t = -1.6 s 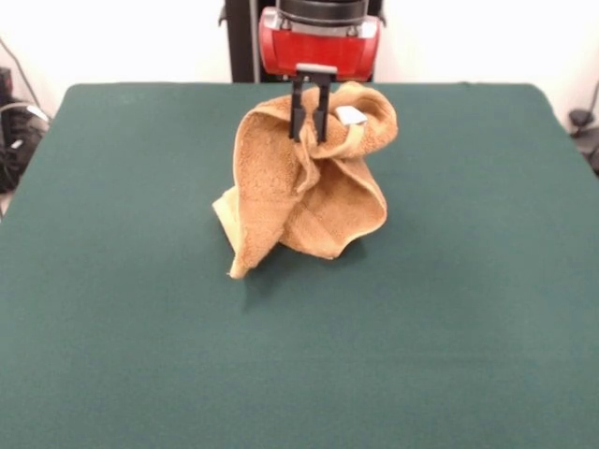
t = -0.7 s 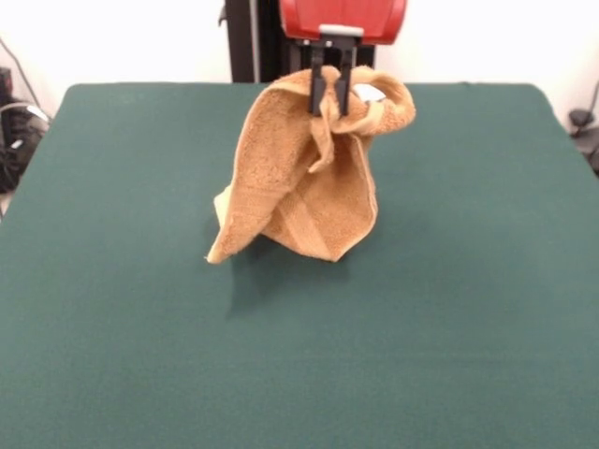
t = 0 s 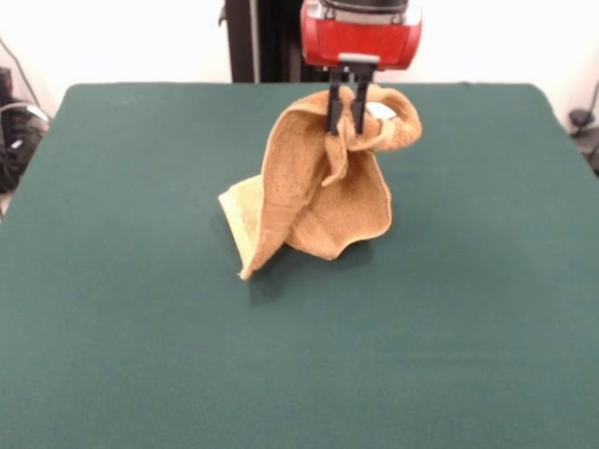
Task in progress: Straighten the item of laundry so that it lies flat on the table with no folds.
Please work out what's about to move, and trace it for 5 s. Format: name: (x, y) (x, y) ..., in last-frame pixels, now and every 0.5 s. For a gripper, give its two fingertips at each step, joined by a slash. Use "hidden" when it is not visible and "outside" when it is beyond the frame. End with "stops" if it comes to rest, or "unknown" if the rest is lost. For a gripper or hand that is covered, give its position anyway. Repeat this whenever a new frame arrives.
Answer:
orange towel: (320, 178) (320, 181) (319, 183) (313, 182) (306, 179) (301, 174) (289, 168) (280, 164) (270, 162) (263, 161) (264, 163)
gripper: (348, 135)/(346, 135) (347, 144)/(346, 144) (346, 143)/(344, 142) (330, 140)/(328, 140) (306, 138)/(304, 138) (305, 128)/(303, 128) (275, 122)/(273, 122) (259, 121)/(257, 120) (246, 117)/(244, 117) (235, 116)/(233, 116) (242, 122)/(241, 122)

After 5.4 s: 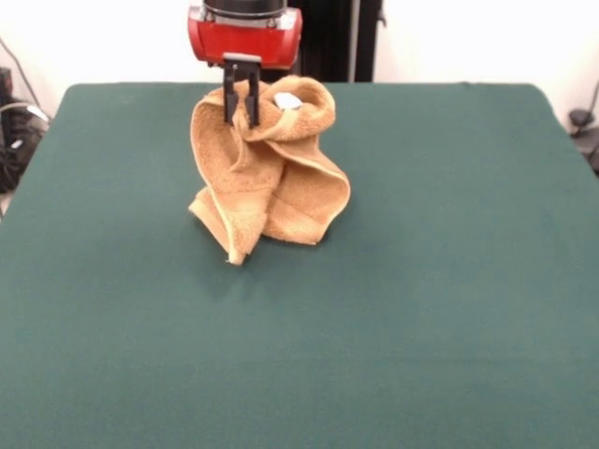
orange towel: (268, 166) (270, 166) (271, 166) (271, 185) stops
gripper: (250, 125)/(248, 125) (253, 125)/(252, 125) (265, 124)/(246, 122) (274, 125)/(237, 121) (280, 125)/(243, 122) (304, 129)/(267, 127) (323, 144)/(285, 142) (321, 155)/(283, 153) (334, 165)/(296, 163) (340, 176)/(303, 173) (336, 186)/(299, 181)

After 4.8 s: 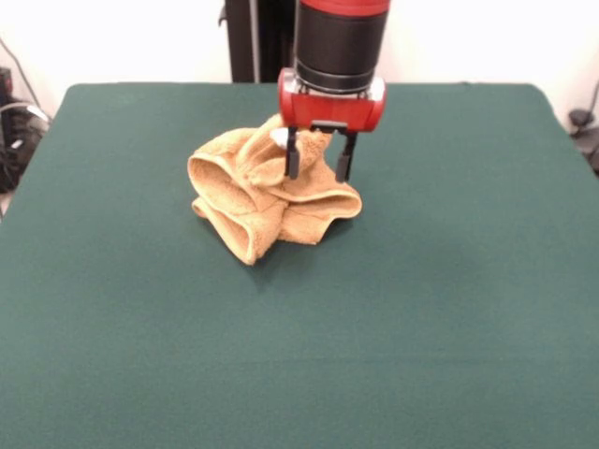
gripper: (339, 181)/(302, 178) (336, 188)/(299, 183) (322, 195)/(282, 188) (314, 206)/(272, 198) (320, 219)/(279, 210) (325, 220)/(285, 211) (330, 220)/(290, 211) (334, 222)/(294, 214) (333, 223)/(292, 214) (332, 224)/(292, 215) (333, 231)/(294, 224)

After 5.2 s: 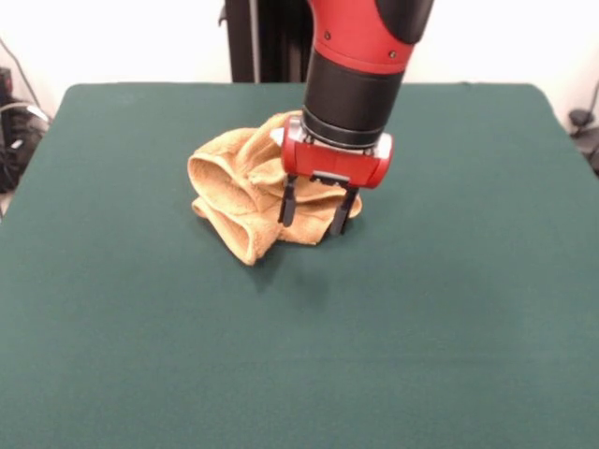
gripper: (333, 233)/(295, 225) (332, 238)/(295, 230) (335, 238)/(298, 231) (348, 237)/(311, 231) (351, 237)/(314, 230) (341, 228)/(305, 221) (341, 219)/(305, 212) (341, 218)/(305, 210) (336, 219)/(300, 212) (319, 228)/(283, 220) (324, 231)/(288, 223)

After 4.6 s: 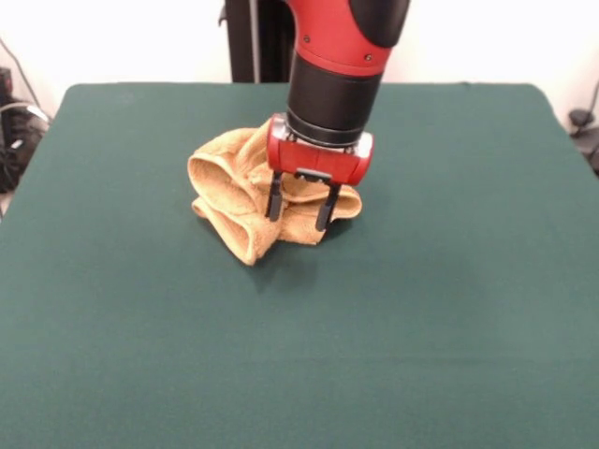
orange towel: (271, 185) (271, 185) (271, 185) (271, 185) (268, 185) (267, 184) (267, 184) (268, 185) (272, 187) (285, 192) (298, 197)
gripper: (318, 229)/(282, 221) (325, 232)/(290, 225) (332, 237)/(299, 230) (333, 237)/(299, 230) (316, 233)/(313, 233) (313, 233)/(313, 233) (314, 233)/(314, 233) (314, 233)/(314, 233) (321, 235)/(321, 235) (336, 241)/(336, 241) (346, 247)/(346, 247)

